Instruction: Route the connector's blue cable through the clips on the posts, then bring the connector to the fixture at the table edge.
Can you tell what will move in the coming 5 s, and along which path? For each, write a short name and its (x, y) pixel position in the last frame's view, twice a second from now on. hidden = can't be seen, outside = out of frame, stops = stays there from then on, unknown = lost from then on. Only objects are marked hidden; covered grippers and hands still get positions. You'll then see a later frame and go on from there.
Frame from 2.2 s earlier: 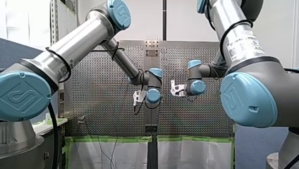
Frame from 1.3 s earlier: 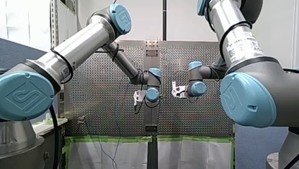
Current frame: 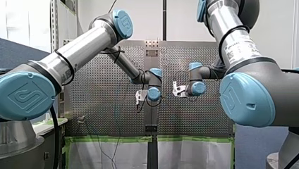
robot's left gripper: (155, 97) (154, 97) (153, 96) (152, 96) (152, 97) (152, 98) (151, 94) (152, 100) (150, 101) (150, 96) (160, 99)

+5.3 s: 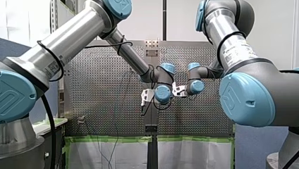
robot's left gripper: (164, 100) (162, 98) (161, 97) (158, 96) (157, 89) (158, 82) (158, 73) (150, 70) (144, 79) (138, 93) (134, 100)
robot's right gripper: (182, 94) (182, 94) (181, 94) (182, 94) (182, 94) (182, 94) (181, 94) (182, 94) (182, 94) (182, 94) (187, 91)

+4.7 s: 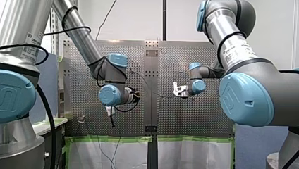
thin blue cable: (125, 110) (128, 107) (131, 104) (134, 101) (138, 99) (141, 97) (144, 96) stops
robot's left gripper: (137, 96) (131, 104) (126, 107) stops
robot's right gripper: (183, 95) (190, 88) (196, 78) (207, 69) (216, 62) (225, 59) (235, 63) (228, 69) (222, 70) (224, 71) (222, 72)

